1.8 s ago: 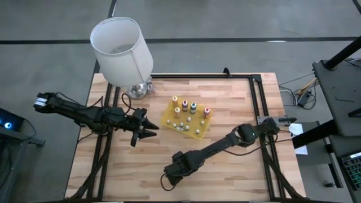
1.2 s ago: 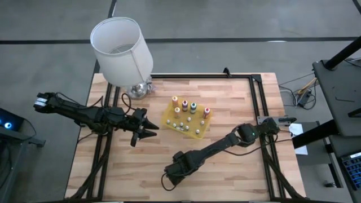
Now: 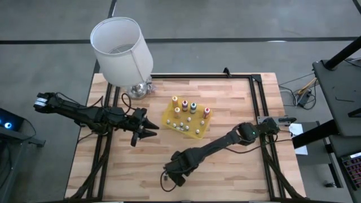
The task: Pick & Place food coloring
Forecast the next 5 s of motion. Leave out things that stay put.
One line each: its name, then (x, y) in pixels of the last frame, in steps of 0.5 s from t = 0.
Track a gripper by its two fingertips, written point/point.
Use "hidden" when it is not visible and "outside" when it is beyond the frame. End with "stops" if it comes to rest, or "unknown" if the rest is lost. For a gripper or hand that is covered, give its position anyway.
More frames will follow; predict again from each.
blue food coloring bottle with white cap: (166, 176) (157, 175) stops
robot's left gripper: (159, 129)/(158, 134) (159, 129)/(158, 133) (159, 128)/(158, 133) (159, 128)/(158, 132) (159, 128)/(158, 132) (159, 128)/(158, 132) (159, 128)/(158, 132) (162, 132)/(160, 137) (174, 137)/(171, 143) (182, 143)/(180, 149) (182, 141)/(180, 146)
robot's right gripper: (187, 170)/(187, 170) (183, 171)/(186, 168) (182, 171)/(186, 165) (185, 172)/(189, 166) (188, 170)/(190, 166) (189, 169)/(189, 169) (187, 167)/(187, 167) (190, 154)/(190, 154) stops

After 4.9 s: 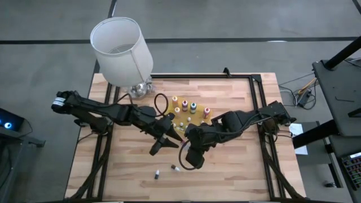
pink food coloring bottle with white cap: (184, 146) (184, 146) (184, 146) (184, 146) (183, 146) (182, 146) (182, 146) (182, 144) (185, 135) (189, 117) (189, 106)
robot's left gripper: (182, 141)/(180, 146) (182, 140)/(180, 145) (182, 141)/(180, 146) (183, 142)/(181, 147) (183, 143)/(180, 148) (182, 143)/(180, 148) (182, 144)/(181, 146) (181, 144)/(181, 146) (186, 136)/(185, 138) (189, 115)/(189, 116) (189, 102)/(188, 103)
robot's right gripper: (189, 151)/(189, 151) (190, 152)/(190, 151) (189, 152)/(189, 151) (187, 152)/(187, 152) (187, 152)/(187, 151) (186, 152)/(187, 151) (186, 151)/(186, 151) (185, 149)/(186, 147) (186, 143)/(188, 137) (194, 127)/(195, 120) (195, 114)/(197, 103)

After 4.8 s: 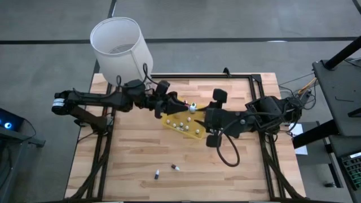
pink food coloring bottle with white cap: (189, 108) (189, 104) (188, 103) (188, 103) (188, 104) (188, 104) (188, 104) (188, 104) (190, 108) (193, 116) (191, 121)
robot's left gripper: (190, 107)/(189, 108) (189, 102)/(188, 103) (188, 102)/(187, 103) (188, 103)/(187, 103) (187, 103)/(186, 104) (187, 103)/(186, 104) (187, 103)/(186, 104) (187, 103)/(186, 104) (187, 95)/(184, 97) (173, 98)/(172, 103) (171, 98)/(170, 104)
robot's right gripper: (195, 119)/(196, 111) (193, 113)/(197, 101) (190, 110)/(193, 98) (188, 109)/(191, 99) (188, 107)/(189, 101) (188, 107)/(189, 103) (187, 108)/(189, 102) (188, 106)/(188, 104) (189, 107)/(190, 105) (196, 119)/(197, 117) (197, 120)/(197, 118)

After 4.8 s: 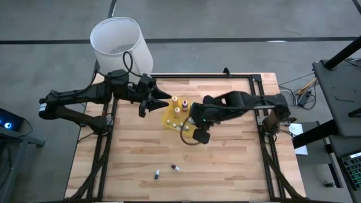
robot's left gripper: (171, 97)/(170, 103) (172, 98)/(170, 104) (172, 99)/(171, 104) (168, 100)/(167, 107) (161, 98)/(160, 105) stops
robot's right gripper: (195, 123)/(195, 121) (196, 122)/(197, 121) (200, 125)/(200, 123) (197, 123)/(198, 122) (197, 126)/(197, 125) (196, 125)/(197, 124) (194, 123)/(195, 122) (196, 124)/(196, 123) (193, 129)/(194, 127) (193, 131)/(194, 129) (190, 133)/(191, 132)

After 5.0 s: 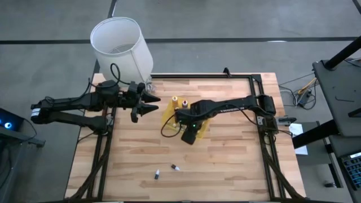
robot's left gripper: (160, 100)/(159, 106) (160, 100)/(159, 106) (160, 100)/(159, 106) (160, 100)/(159, 106) (160, 100)/(159, 107) (160, 100)/(159, 107) (155, 107)/(155, 109) (151, 116)/(151, 116) (150, 122)/(150, 122) stops
robot's right gripper: (190, 133)/(191, 132) (192, 130)/(192, 129) (190, 131)/(191, 129) (192, 133)/(193, 130) (190, 133)/(192, 128) (187, 133)/(188, 126) (191, 150)/(191, 143) (194, 161)/(196, 154) (188, 172)/(190, 166) (190, 177)/(193, 172) (202, 178)/(204, 174)

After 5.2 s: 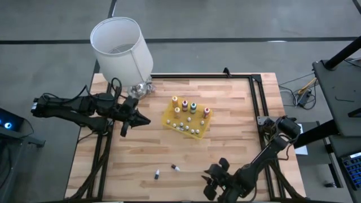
robot's right gripper: (202, 176)/(204, 172) (197, 177)/(199, 170) (190, 169)/(192, 161) (178, 178)/(180, 170) (174, 175)/(177, 168) (178, 171)/(181, 165) (177, 170)/(180, 164) (176, 172)/(179, 165) (176, 174)/(179, 167) (179, 178)/(181, 172) (178, 180)/(182, 171)

